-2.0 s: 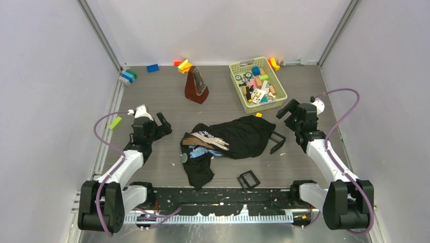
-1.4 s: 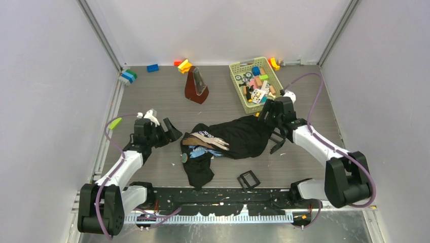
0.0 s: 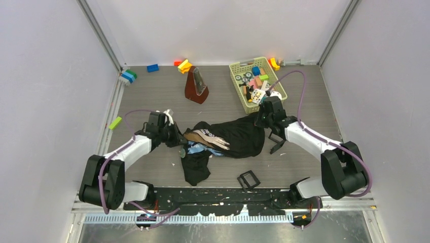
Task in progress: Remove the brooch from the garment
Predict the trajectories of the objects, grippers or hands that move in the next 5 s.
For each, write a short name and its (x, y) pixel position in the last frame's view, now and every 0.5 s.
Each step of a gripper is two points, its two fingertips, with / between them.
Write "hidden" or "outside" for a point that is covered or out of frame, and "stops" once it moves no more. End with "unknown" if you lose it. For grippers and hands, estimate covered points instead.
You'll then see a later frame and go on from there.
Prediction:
black printed T-shirt: (223, 141) (212, 110) (216, 125) (221, 129) (223, 133) (225, 134) (233, 136) stops
small gold brooch: hidden hidden (160, 128) (169, 129) (174, 132) (179, 134) (193, 143) stops
robot's left gripper: (186, 142)/(187, 142) (171, 111)/(171, 111) (166, 118)/(167, 118) (165, 127)/(181, 124) (162, 135)/(173, 131) (165, 137)/(175, 133) (176, 137)/(186, 133) (193, 141)/(195, 141) stops
robot's right gripper: (256, 120)/(256, 120) (260, 87)/(260, 87) (270, 92)/(270, 92) (252, 115)/(269, 117) (202, 133)/(215, 129) (199, 135)/(199, 134) (218, 143)/(218, 143) stops

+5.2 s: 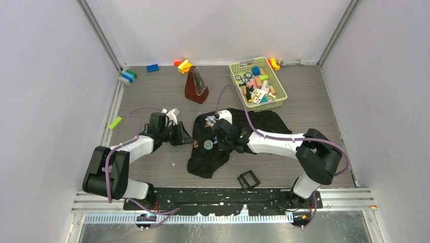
small gold brooch: (196, 144) (196, 144) (198, 135) (202, 126) (204, 123) (204, 124) (202, 127) (199, 130) (192, 134) (185, 139) (187, 143)
robot's left gripper: (191, 141)/(194, 140) (193, 143)/(194, 142) (194, 135)/(195, 135) (201, 125)/(201, 125) (202, 122)/(203, 122) (203, 123)/(203, 123) (202, 125)/(202, 125) (195, 129)/(196, 129) (182, 136)/(183, 135) stops
robot's right gripper: (221, 142)/(221, 142) (221, 142)/(221, 142) (212, 139)/(226, 136) (214, 122)/(223, 125) (206, 121)/(209, 123) (206, 122)/(208, 123) (205, 124)/(208, 126) (208, 125)/(216, 127) (207, 142)/(219, 142) (207, 143)/(210, 142) (208, 131)/(209, 131)

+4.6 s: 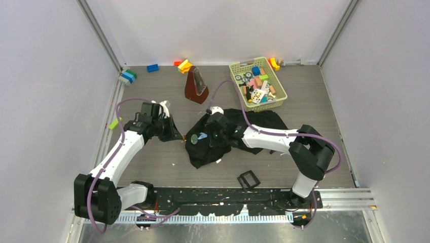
black printed T-shirt: (232, 134) (237, 131) (241, 128) stops
small gold brooch: (184, 139) (188, 144) (192, 149) (202, 139) (208, 134) (209, 134) (209, 134) (210, 134) (211, 127) (211, 122) (211, 121)
robot's left gripper: (181, 137)/(182, 137) (182, 140)/(183, 140) (189, 147)/(190, 147) (200, 136)/(200, 136) (205, 131)/(205, 131) (205, 131)/(205, 131) (205, 133)/(205, 133) (206, 134)/(207, 133) (209, 122)/(209, 122) stops
robot's right gripper: (208, 141)/(208, 141) (210, 125)/(210, 125) (220, 111)/(231, 112) (221, 132)/(231, 130) (214, 139)/(220, 134) (212, 141)/(216, 137) (208, 134)/(212, 131) (206, 135)/(211, 131) (212, 123)/(215, 121) (214, 120)/(215, 120) (213, 119)/(214, 120)

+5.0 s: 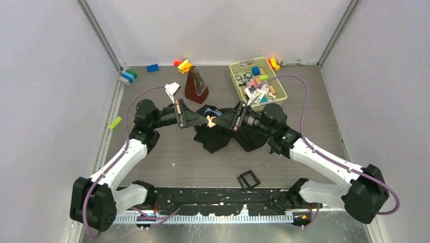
small gold brooch: (211, 121) (211, 121) (206, 125) (201, 131) (199, 138) (199, 139) (200, 138) (200, 137) (201, 137) (206, 139) (211, 142)
robot's left gripper: (208, 120)/(208, 120) (208, 120)/(208, 120) (207, 124)/(207, 124) (198, 132)/(198, 132) (196, 138)/(197, 138) (197, 136)/(197, 136) (197, 136)/(198, 136) (198, 137)/(198, 137) (198, 136)/(199, 136) (202, 137)/(202, 137) (212, 145)/(212, 145)
robot's right gripper: (213, 120)/(214, 120) (214, 119)/(216, 119) (213, 120)/(222, 121) (231, 131)/(246, 134) (234, 176)/(249, 170) (238, 179)/(248, 174) (242, 183)/(253, 178) (245, 188)/(253, 183) (249, 185)/(252, 183) (243, 181)/(245, 180) (233, 164)/(235, 163)

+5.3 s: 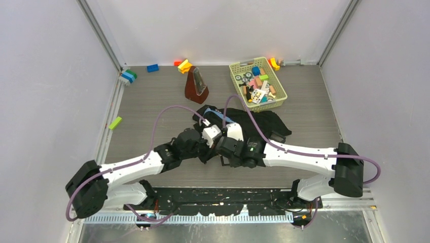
robot's right gripper: (233, 159)/(235, 159) (237, 151)/(238, 151) (232, 155)/(234, 155) (229, 157)/(230, 157) (227, 157)/(231, 157) (223, 160)/(233, 160) (227, 160)/(232, 159) stops

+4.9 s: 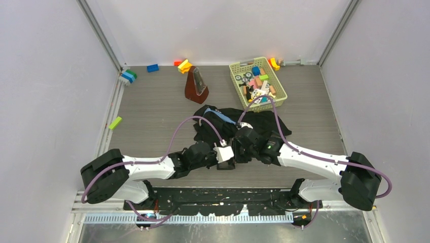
small gold brooch: hidden hidden hidden hidden (227, 162) (227, 162) (226, 162) (222, 161) (217, 160) (178, 153) (175, 152)
black square display case: (226, 161) (226, 161) (226, 161) (226, 161) (226, 161) (226, 161) (226, 161) (223, 160) (218, 160) (178, 153) (175, 152)
robot's left gripper: (222, 154)/(222, 154) (223, 155)/(224, 156) (224, 156)/(225, 163) (221, 152)/(224, 158) (207, 143)/(218, 152) (211, 155)/(226, 159) (212, 155)/(223, 158) (211, 156)/(217, 157) (198, 140)/(210, 141) (180, 134)/(192, 132) (185, 132)/(193, 129)
robot's right gripper: (228, 160)/(230, 160) (228, 160)/(230, 160) (228, 159)/(230, 159) (226, 160)/(232, 160) (221, 158)/(236, 158) (229, 154)/(246, 155) (229, 156)/(247, 158) (229, 160)/(242, 161) (220, 161)/(228, 163) (180, 144)/(186, 145) (199, 134)/(210, 135)

